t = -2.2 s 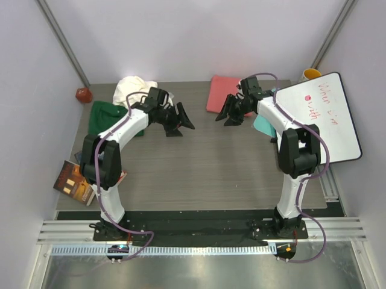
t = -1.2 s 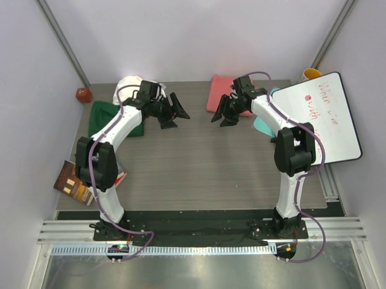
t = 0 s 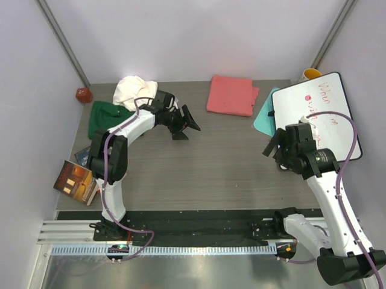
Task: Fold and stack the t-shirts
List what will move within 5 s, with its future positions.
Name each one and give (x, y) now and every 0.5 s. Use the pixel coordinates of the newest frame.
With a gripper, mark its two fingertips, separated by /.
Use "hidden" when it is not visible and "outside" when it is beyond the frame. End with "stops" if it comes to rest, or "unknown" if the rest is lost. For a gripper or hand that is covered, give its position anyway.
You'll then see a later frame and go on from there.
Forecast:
robot's left gripper: (189, 138)/(200, 129) (190, 139)/(200, 131) (188, 144)/(199, 135) (188, 143)/(198, 135) (190, 144)/(200, 136) (186, 144)/(195, 135) (192, 148)/(200, 140) (195, 148)/(204, 140) stops
robot's right gripper: (266, 152)/(286, 163) (280, 151)/(298, 168) (266, 135)/(276, 152) (279, 148)/(280, 168) (292, 161)/(288, 181) (297, 172)/(294, 191) (293, 175)/(293, 193) (290, 164)/(293, 183) (303, 156)/(306, 173) (314, 166)/(318, 184) (308, 166)/(316, 186)

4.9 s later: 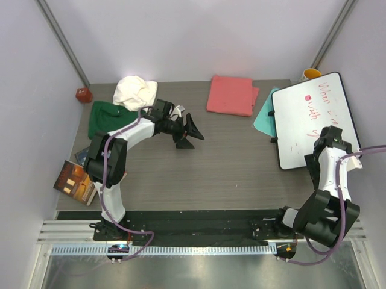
robot's left gripper: (195, 147)/(204, 138) (195, 148)/(203, 139) (194, 149)/(203, 141) (194, 151)/(203, 143) (197, 154)/(206, 146) (200, 157)/(209, 149) (201, 153)/(210, 146) (201, 153)/(210, 146) (202, 155)/(211, 149) (205, 162)/(215, 156) (205, 163)/(214, 157)
robot's right gripper: (310, 170)/(316, 189) (308, 168)/(315, 188) (299, 161)/(306, 179) (296, 161)/(301, 171) (299, 163)/(299, 163) (301, 165)/(301, 166) (295, 181)/(295, 181) (302, 179)/(302, 180) (300, 172)/(302, 183) (294, 171)/(297, 181) (293, 166)/(295, 172)

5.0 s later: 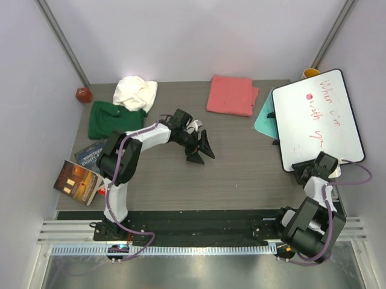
whiteboard with red writing: (316, 122) (313, 115) stops
robot's left gripper: (205, 163)/(214, 157) (205, 163)/(214, 157) (204, 161)/(213, 155) (204, 160)/(213, 154) (209, 110)/(217, 102) (229, 70)/(234, 60) (231, 91)/(236, 81) (227, 112)/(231, 103) (213, 119)/(217, 110) (205, 132)/(211, 124) (202, 140)/(208, 132)
robot's right gripper: (294, 166)/(296, 174) (296, 164)/(296, 164) (302, 175)/(302, 175) (291, 168)/(294, 180) (281, 170)/(283, 183) (274, 161)/(277, 173) (275, 158)/(278, 170) (283, 136)/(291, 147) (286, 115)/(286, 115) (276, 123)/(276, 123) (276, 135)/(276, 135)

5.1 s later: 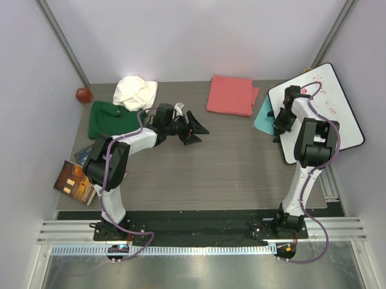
whiteboard with red writing: (313, 114) (313, 117) (313, 119) (313, 119) (313, 119) (313, 122) (312, 130) (306, 142) (303, 146) (304, 147) (307, 149)
teal plastic sheet: (274, 114) (274, 117) (273, 120) (273, 120) (273, 120) (272, 122) (270, 130) (264, 141) (262, 144) (262, 145) (266, 145)
robot's left gripper: (202, 139)/(208, 132) (199, 141)/(206, 134) (199, 142)/(205, 134) (198, 144)/(204, 136) (196, 144)/(203, 137) (196, 146)/(202, 138) (195, 148)/(202, 140) (195, 151)/(201, 144) (194, 152)/(201, 144) stops
robot's right gripper: (276, 135)/(276, 135) (277, 144)/(277, 144) (278, 159)/(278, 159) (283, 138)/(283, 138) (283, 144)/(283, 144) (285, 148)/(285, 148) (284, 159)/(284, 159) (275, 170)/(275, 170) (274, 132)/(280, 135) (262, 135)/(262, 135) (262, 138)/(262, 138)

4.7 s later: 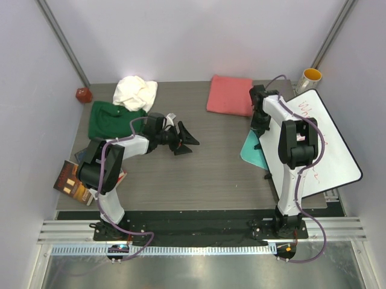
whiteboard with red writing: (304, 147) (309, 151) (315, 156) (314, 156) (314, 155) (314, 155) (314, 155) (317, 156) (320, 157) stops
teal plastic sheet: (263, 145) (269, 145) (275, 144) (275, 144) (275, 143) (275, 143) (274, 143) (275, 145) stops
robot's left gripper: (192, 150)/(198, 143) (191, 150)/(197, 143) (191, 150)/(197, 143) (191, 151)/(197, 144) (190, 152)/(197, 144) (190, 151)/(197, 144) (191, 147)/(197, 140) (190, 146)/(196, 138) (190, 143)/(197, 135) (186, 139)/(196, 131) (171, 140)/(180, 130)
robot's right gripper: (260, 137)/(260, 137) (264, 143)/(264, 143) (275, 139)/(275, 139) (276, 134)/(277, 134) (265, 123)/(267, 123) (260, 150)/(264, 150) (261, 160)/(265, 160) (266, 164)/(270, 165) (271, 161)/(275, 163) (259, 143)/(266, 146) (230, 134)/(236, 139)

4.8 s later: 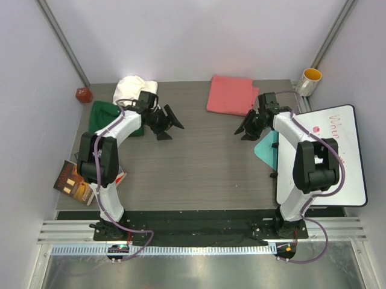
white t-shirt: (135, 93) (135, 93) (135, 93) (135, 93) (135, 93) (136, 93) (139, 80) (161, 86) (178, 108) (183, 130) (183, 130)
robot's left gripper: (173, 138)/(183, 128) (172, 141)/(181, 129) (172, 131)/(182, 119) (131, 117)/(142, 103) (123, 107)/(132, 92) (134, 105)/(135, 104) (133, 71)/(133, 71) (163, 36)/(163, 36) (197, 112)/(197, 112) (178, 167)/(178, 167) (174, 160)/(174, 160)
robot's right gripper: (235, 134)/(242, 139) (219, 122)/(225, 126) (219, 121)/(224, 125) (217, 118)/(224, 123) (218, 125)/(225, 130) (219, 128)/(227, 133) (219, 126)/(226, 130) (219, 128)/(225, 132) (223, 133)/(229, 137) (228, 132)/(235, 137) (227, 136)/(234, 141)

